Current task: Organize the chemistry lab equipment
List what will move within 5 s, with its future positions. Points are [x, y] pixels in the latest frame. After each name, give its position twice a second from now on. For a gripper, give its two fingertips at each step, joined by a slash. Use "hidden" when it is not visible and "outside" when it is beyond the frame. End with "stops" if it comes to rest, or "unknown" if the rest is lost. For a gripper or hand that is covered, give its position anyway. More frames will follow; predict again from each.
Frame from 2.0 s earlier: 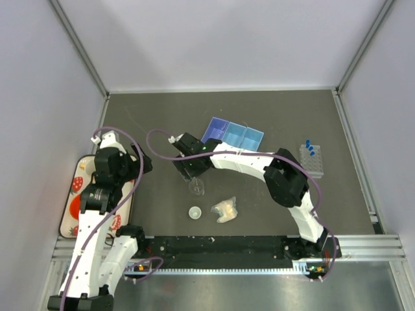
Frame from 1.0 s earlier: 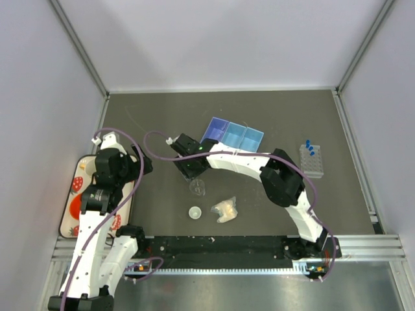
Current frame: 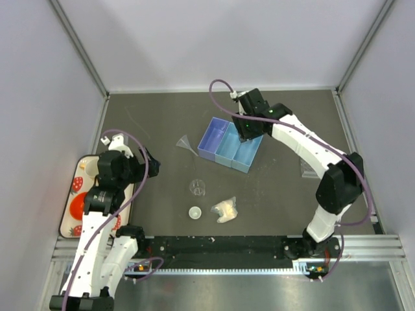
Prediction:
small clear glass flask: [243, 137] [244, 140] [246, 141] [249, 141] [251, 139] hidden hidden [252, 139] stops
clear glass beaker: [197, 187] [197, 187] [197, 187] [197, 187] [197, 187] [197, 187] [197, 187] [197, 187] [198, 188] [198, 186] [219, 161]
robot's right gripper: [242, 138]/[252, 134] [243, 143]/[252, 139] [248, 142]/[256, 139] [245, 143]/[254, 140] [243, 142]/[255, 138] [245, 121]/[260, 116] [209, 161]/[221, 152] [196, 185]/[207, 177] [197, 186]/[204, 181] [202, 183]/[202, 183] [214, 153]/[215, 153]

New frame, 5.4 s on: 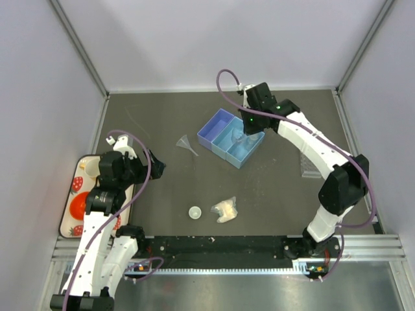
clear glass beaker: [239, 136] [239, 142] [239, 147] [239, 152] [240, 152] [240, 152] [240, 152] [240, 152] [240, 152] [241, 152] hidden
robot's right gripper: [245, 132]/[246, 132] [250, 139]/[250, 139] [247, 145]/[247, 145] [245, 148]/[246, 148] [244, 147]/[250, 145] [222, 139]/[231, 135] [183, 139]/[194, 134] [176, 145]/[188, 140] [174, 143]/[187, 138] [176, 143]/[186, 139] [173, 145]/[181, 141]

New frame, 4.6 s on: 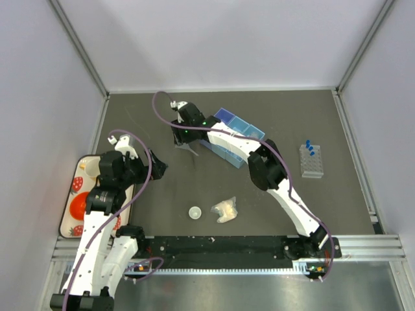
clear plastic funnel: [185, 146] [183, 150] [186, 154] [192, 157] [193, 158] [193, 158] hidden hidden hidden hidden hidden
robot's right gripper: [176, 144]/[184, 140] [172, 147]/[180, 143] [180, 150]/[181, 149] [180, 145]/[185, 141] [188, 156]/[195, 149] [188, 158]/[194, 151] [189, 158]/[193, 153] [193, 150]/[193, 150] [201, 137]/[202, 136] [213, 120]/[213, 119] [218, 123]/[219, 122]

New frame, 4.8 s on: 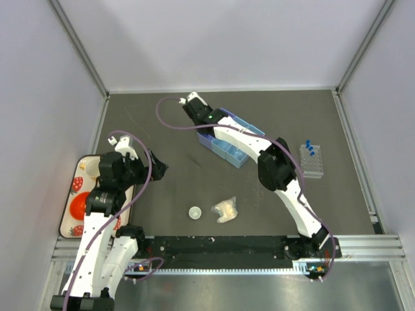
thin wire test-tube brush: [193, 159] [193, 159] [193, 159] [193, 159] [193, 159] hidden [193, 159] [193, 159] [193, 159] [190, 141] [201, 130]
robot's right gripper: [217, 120]/[217, 120] [217, 124]/[219, 121] [212, 132]/[218, 125] [199, 132]/[207, 124] [193, 157]/[201, 150] [191, 165]/[199, 159] [191, 167]/[198, 161] [196, 163]/[196, 163] [195, 164]/[195, 164] [190, 144]/[190, 144] [207, 129]/[207, 129]

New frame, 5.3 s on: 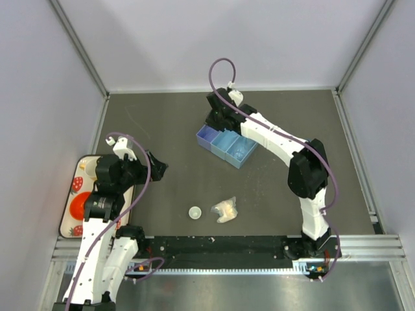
thin wire test-tube brush: [209, 125] [212, 130] [213, 133] stops
small white crucible: [195, 213] [195, 213] [195, 213] [195, 213] [195, 213] [195, 213] [195, 213] [195, 213] [195, 213] [195, 211] [208, 183]
robot's left gripper: [147, 167]/[166, 164] [147, 167]/[166, 164] [147, 167]/[166, 164] [147, 167]/[166, 164] [152, 169]/[170, 167] [179, 180]/[196, 185] [183, 193]/[201, 197] [178, 205]/[194, 206] [178, 211]/[193, 211] [189, 210]/[190, 210] [196, 193]/[196, 193]
robot's right gripper: [208, 123]/[208, 123] [212, 128]/[212, 128] [214, 133]/[215, 134] [211, 130]/[215, 133] [218, 112]/[222, 114] [248, 132]/[253, 133] [252, 163]/[257, 162] [253, 171]/[258, 170] [252, 172]/[257, 171] [253, 176]/[258, 175] [255, 177]/[260, 176]

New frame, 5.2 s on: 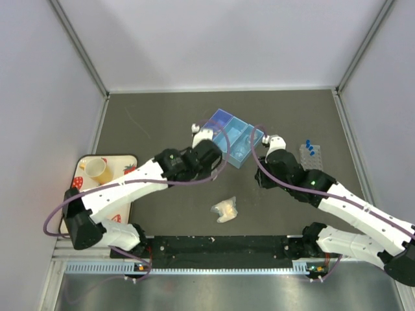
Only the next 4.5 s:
small white crucible: [212, 174] [228, 131] [233, 129] [237, 128] [235, 130] [235, 131] [234, 134] stops
robot's left gripper: [205, 172]/[205, 172] [223, 130]/[223, 130] [230, 129]/[230, 129] [233, 130]/[233, 130] [230, 131]/[230, 131] [230, 133]/[231, 132] [229, 137]/[232, 137] [228, 137]/[235, 135] [222, 130]/[229, 129] [207, 132]/[216, 132]
robot's right gripper: [256, 176]/[261, 175] [260, 172]/[265, 172] [259, 176]/[269, 175] [260, 180]/[269, 179] [259, 181]/[268, 180] [259, 183]/[268, 182] [258, 183]/[268, 181] [258, 183]/[267, 182] [257, 185]/[266, 184] [239, 202]/[248, 198]

